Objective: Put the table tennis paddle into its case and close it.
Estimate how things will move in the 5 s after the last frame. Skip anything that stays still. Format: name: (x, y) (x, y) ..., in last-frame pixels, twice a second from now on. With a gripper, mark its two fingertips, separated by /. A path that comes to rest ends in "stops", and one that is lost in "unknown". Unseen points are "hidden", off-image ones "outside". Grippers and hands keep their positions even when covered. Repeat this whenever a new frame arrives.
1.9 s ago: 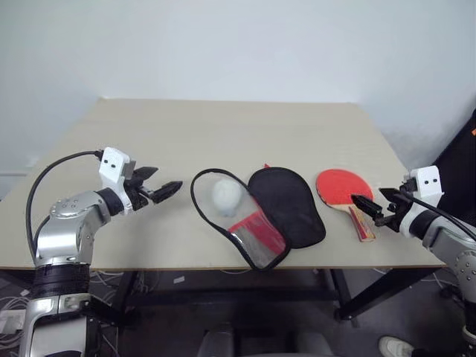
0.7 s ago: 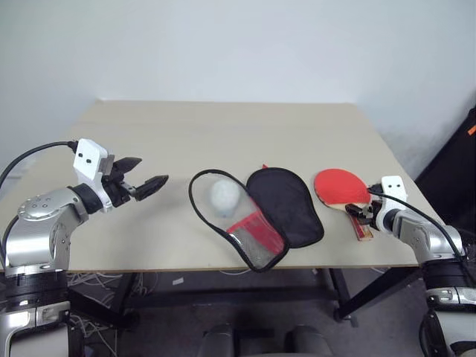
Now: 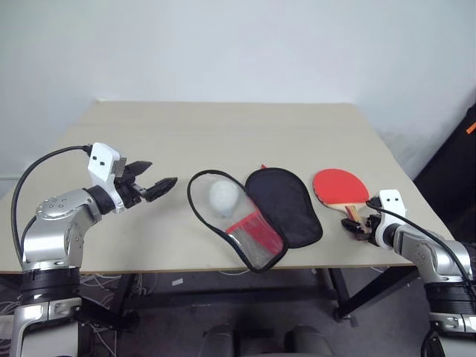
red table tennis paddle: (344, 198) (339, 196) (341, 193) (289, 171) (284, 187) (279, 197) stops
red and black paddle case: (256, 215) (256, 215) (256, 215) (256, 215) (256, 215) (256, 215) (256, 215) (256, 215) (264, 209) (275, 203) (286, 196)
left gripper: (152, 163)/(178, 178) (159, 164)/(184, 179) (159, 164)/(184, 178) (161, 166)/(185, 180) (167, 164)/(190, 180) (169, 164)/(192, 181) (165, 167)/(187, 185) (161, 170)/(182, 189) (198, 180)/(215, 194) (249, 188)/(260, 197) (300, 197)/(305, 201)
right gripper: (366, 203)/(341, 221) (360, 205)/(341, 213) (358, 205)/(344, 211) (309, 189)/(299, 196) (303, 202)/(293, 210) (299, 210)/(288, 218) (306, 200)/(289, 210) (313, 190)/(290, 201) (333, 178)/(312, 193) (345, 176)/(327, 195) (358, 173)/(342, 198)

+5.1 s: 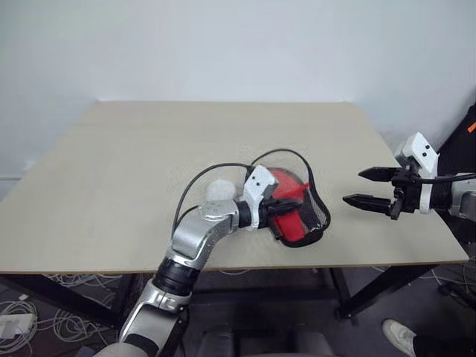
left gripper: (298, 199)/(303, 203) (273, 226)/(276, 229) (283, 230)/(285, 233) (293, 224)/(295, 227) (295, 217)/(297, 221) (277, 225)/(280, 228) (274, 226)/(276, 229) (278, 219)/(280, 222) (286, 224)/(288, 227) (289, 223)/(291, 226) (291, 220)/(293, 223)
right gripper: (358, 174)/(342, 198) (351, 181)/(335, 204) (345, 182)/(327, 204) (341, 182)/(323, 203) (339, 181)/(320, 202) (337, 178)/(319, 199) (336, 178)/(317, 198) (335, 178)/(316, 198) (335, 179)/(316, 199) stops

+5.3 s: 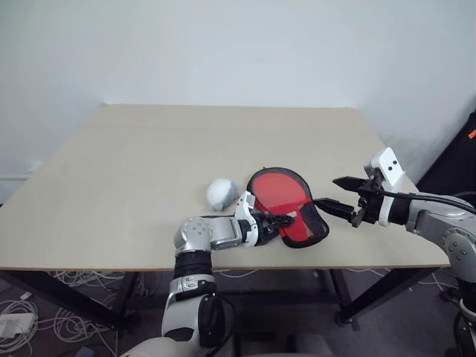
red table tennis paddle: (279, 198) (279, 200) (279, 207) (280, 227) (279, 238) stops
red and black paddle case: (287, 207) (287, 206) (284, 215) (284, 237) (282, 249) (279, 251) stops
white and blue plush zipper charm: (222, 194) (220, 194) (218, 193) (226, 198) (227, 201) (225, 202) (225, 202) (225, 202) (227, 202) (230, 201) (231, 201)
left gripper: (292, 218)/(294, 221) (284, 224)/(286, 228) (274, 236)/(276, 239) (272, 262)/(274, 265) (269, 275)/(271, 279) (258, 269)/(259, 274) (214, 188)/(229, 201) (205, 187)/(223, 196) (210, 193)/(228, 200) (218, 194)/(234, 200) (226, 196)/(234, 199)
right gripper: (332, 181)/(312, 201) (330, 181)/(311, 200) (329, 181)/(310, 201) (325, 183)/(305, 203) (320, 185)/(301, 205) (316, 185)/(298, 205) (295, 178)/(288, 186) (267, 200)/(264, 202) (261, 210)/(259, 212) stops

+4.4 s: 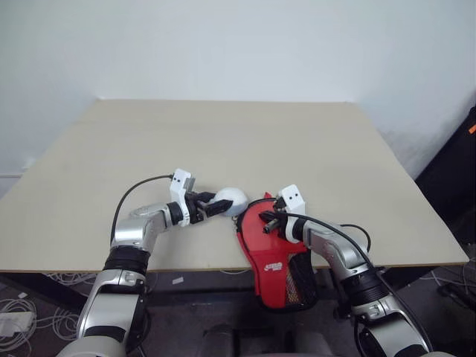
white and blue plush zipper charm: (230, 202) (231, 201) (232, 200) (236, 188) (240, 178) (252, 170) (275, 176) (279, 194) (271, 201) (274, 200) (279, 200)
left gripper: (216, 194)/(234, 201) (225, 196)/(234, 199) (231, 196)/(234, 197) (234, 184)/(237, 185) (239, 173)/(242, 174) (251, 165)/(253, 166) (275, 171)/(277, 173) (281, 188)/(282, 194) (268, 191)/(273, 207) (253, 176)/(256, 198) (244, 198)/(245, 210)
right gripper: (260, 213)/(258, 215) (261, 213)/(258, 215) (261, 213)/(259, 216) (260, 214)/(258, 216) (260, 215)/(257, 216) (259, 215)/(257, 217) (258, 216)/(256, 218) (257, 216)/(255, 218) (256, 217)/(254, 218) (258, 220)/(251, 225) (275, 205)/(259, 218)

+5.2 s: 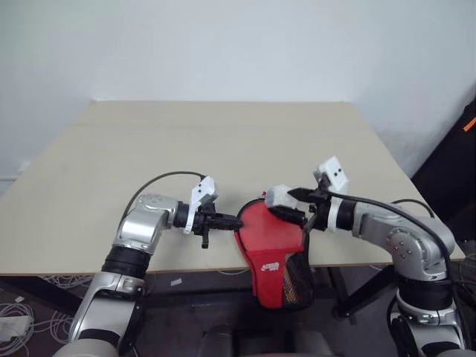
red and black paddle case: (276, 251) (276, 251) (276, 251) (277, 251) (278, 251) (281, 252) (284, 253) stops
white and blue plush zipper charm: (280, 200) (280, 200) (280, 199) (280, 201) (293, 193) (316, 211) (339, 228) (355, 245) (357, 269) (361, 311) (356, 332)
left gripper: (242, 220)/(244, 225) (263, 222)/(266, 225) (269, 224)/(271, 226) (270, 223)/(271, 225) (271, 224)/(272, 226) (273, 224)/(275, 227) (276, 225)/(277, 227) stops
right gripper: (287, 192)/(267, 209) (289, 184)/(269, 196) (289, 187)/(269, 199) (285, 190)/(278, 196) (297, 184)/(296, 188) (323, 201)/(320, 206) (348, 218)/(344, 225) (362, 237)/(358, 246) (365, 265)/(361, 276) (371, 308)/(370, 321) (362, 328)/(366, 344)

